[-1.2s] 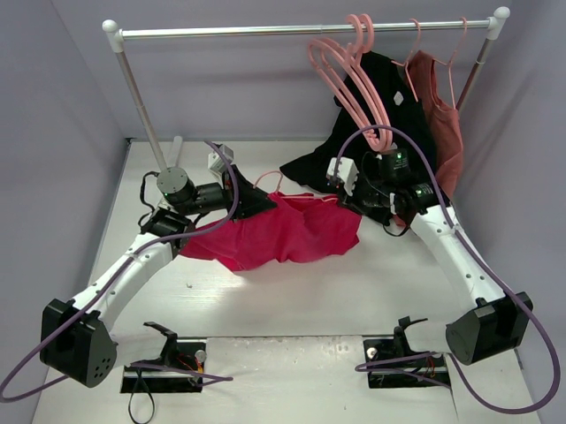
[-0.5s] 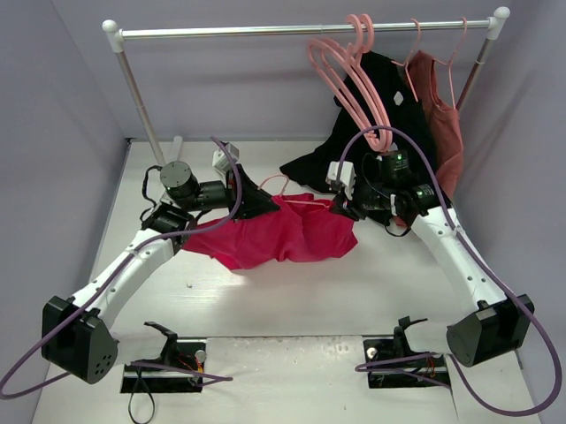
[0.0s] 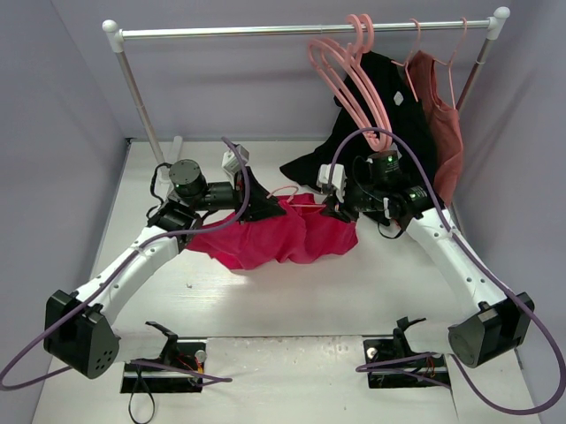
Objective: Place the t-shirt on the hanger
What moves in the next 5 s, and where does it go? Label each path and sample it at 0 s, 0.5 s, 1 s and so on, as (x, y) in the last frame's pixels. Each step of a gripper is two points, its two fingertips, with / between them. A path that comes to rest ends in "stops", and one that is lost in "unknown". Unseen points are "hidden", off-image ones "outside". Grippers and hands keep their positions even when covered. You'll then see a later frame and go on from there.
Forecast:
red t-shirt: (274, 232) (276, 232) (281, 230) (290, 221) (307, 165) (306, 156) (301, 155) (307, 151) (313, 163) stops
thin pink hanger: (286, 208) (283, 203) (283, 193) (286, 182) (298, 93) (289, 84) (293, 74) (310, 56) (317, 73) (315, 82) (315, 82)
robot's left gripper: (286, 210)/(286, 211) (287, 207)/(287, 208) (250, 190)/(257, 199) (218, 185)/(230, 192) (173, 185)/(191, 185) (167, 183)/(186, 182) (173, 188)/(191, 187) (174, 188)/(192, 187) (176, 190)/(194, 189) (172, 196)/(192, 196) (148, 231)/(176, 229)
robot's right gripper: (319, 212)/(320, 208) (317, 212)/(317, 209) (325, 205)/(325, 203) (329, 194)/(330, 193) (341, 124)/(342, 122) (342, 86)/(344, 84) (332, 105)/(334, 104) (332, 86)/(334, 85) (337, 109)/(339, 109) (361, 129)/(402, 118) (406, 207)/(448, 205)

